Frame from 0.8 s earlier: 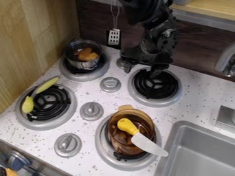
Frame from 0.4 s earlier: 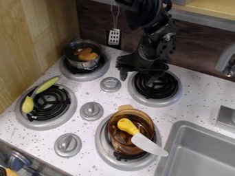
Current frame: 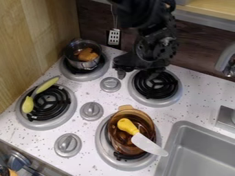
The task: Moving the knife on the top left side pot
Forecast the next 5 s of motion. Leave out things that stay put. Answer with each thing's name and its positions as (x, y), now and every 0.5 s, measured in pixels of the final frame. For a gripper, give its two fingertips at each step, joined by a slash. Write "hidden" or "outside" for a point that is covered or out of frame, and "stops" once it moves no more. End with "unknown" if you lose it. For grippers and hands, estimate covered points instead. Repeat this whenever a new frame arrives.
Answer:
toy knife with yellow handle: (141, 138) (141, 138) (141, 138) (141, 138) (141, 138) (136, 137) (137, 137) (138, 133) (141, 119) (125, 92) (112, 78)
amber transparent pot: (131, 131) (131, 131) (131, 131) (131, 131) (131, 131) (126, 129) stops
black robot gripper: (121, 78)/(149, 79) (121, 94)/(149, 91) (122, 109)/(150, 104) (120, 125)/(148, 116) (115, 135)/(142, 127) (115, 140)/(140, 132) (120, 137)/(137, 130) (125, 132)/(134, 126) (126, 119)/(134, 114) (112, 91)/(122, 87) (102, 75)/(111, 72)

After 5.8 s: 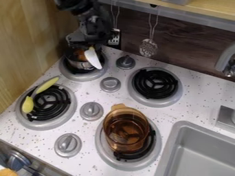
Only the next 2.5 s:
toy knife with yellow handle: (91, 54) (88, 58) stops
black robot gripper: (85, 50)/(95, 48) (77, 53)/(96, 50) (73, 53)/(98, 49) (72, 53)/(100, 51) (73, 60)/(102, 60) (78, 73)/(107, 73)

